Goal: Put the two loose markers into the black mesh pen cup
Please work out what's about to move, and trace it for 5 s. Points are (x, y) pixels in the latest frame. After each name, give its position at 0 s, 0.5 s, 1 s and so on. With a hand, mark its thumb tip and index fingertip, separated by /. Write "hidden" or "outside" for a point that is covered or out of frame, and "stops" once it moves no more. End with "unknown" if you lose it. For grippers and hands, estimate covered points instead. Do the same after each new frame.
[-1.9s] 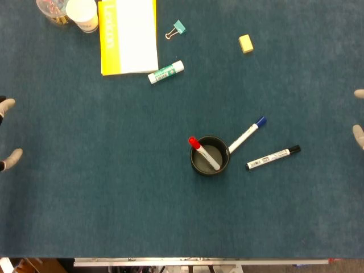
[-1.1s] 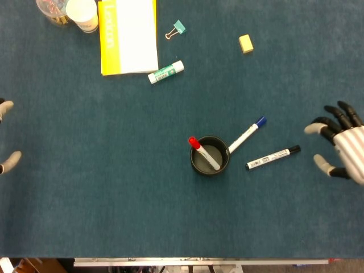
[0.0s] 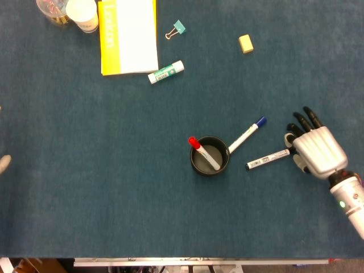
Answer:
black-capped white marker: (273, 158) (273, 158) (275, 158) (277, 151) (267, 138) (245, 142) (221, 145) (212, 142) (208, 149) (202, 160) (202, 157)
left robot hand: (9, 157)/(0, 107) (6, 156)/(0, 107) (8, 156)/(0, 107) (9, 156)/(0, 107) (8, 157)/(0, 108) (4, 159)/(0, 110) outside outside outside outside (1, 160)/(0, 111)
right robot hand: (295, 156)/(289, 145) (289, 158)/(283, 147) (293, 157)/(288, 148) (295, 147)/(291, 139) (284, 131)/(279, 123) (255, 135)/(249, 127) (226, 140)/(218, 133) (213, 145)/(204, 139) (211, 150)/(192, 136) (215, 146)/(187, 121) (247, 133)/(231, 118)

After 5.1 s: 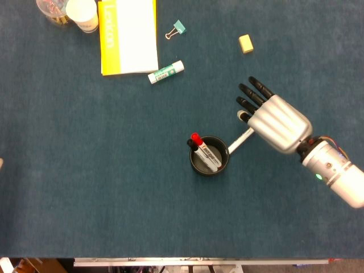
blue-capped white marker: (246, 136) (246, 136) (246, 136) (246, 136) (248, 137) (244, 134) (232, 139) (223, 151) (212, 159) (208, 165) (210, 167)
left robot hand: (1, 160)/(0, 111) (0, 163)/(0, 113) (0, 162)/(0, 113) (0, 163)/(0, 114) (0, 163)/(0, 114) (1, 163)/(0, 114) (4, 162)/(0, 113) (5, 163)/(0, 114) (4, 163)/(0, 114) (4, 162)/(0, 113) (9, 158)/(0, 110)
right robot hand: (254, 130)/(242, 119) (246, 145)/(233, 135) (242, 148)/(231, 141) (240, 149)/(231, 142) (240, 149)/(232, 141) (238, 144)/(232, 136) (229, 148)/(225, 139) (219, 161)/(215, 150) (208, 168)/(205, 157) (212, 163)/(196, 135) (261, 135)/(244, 110)

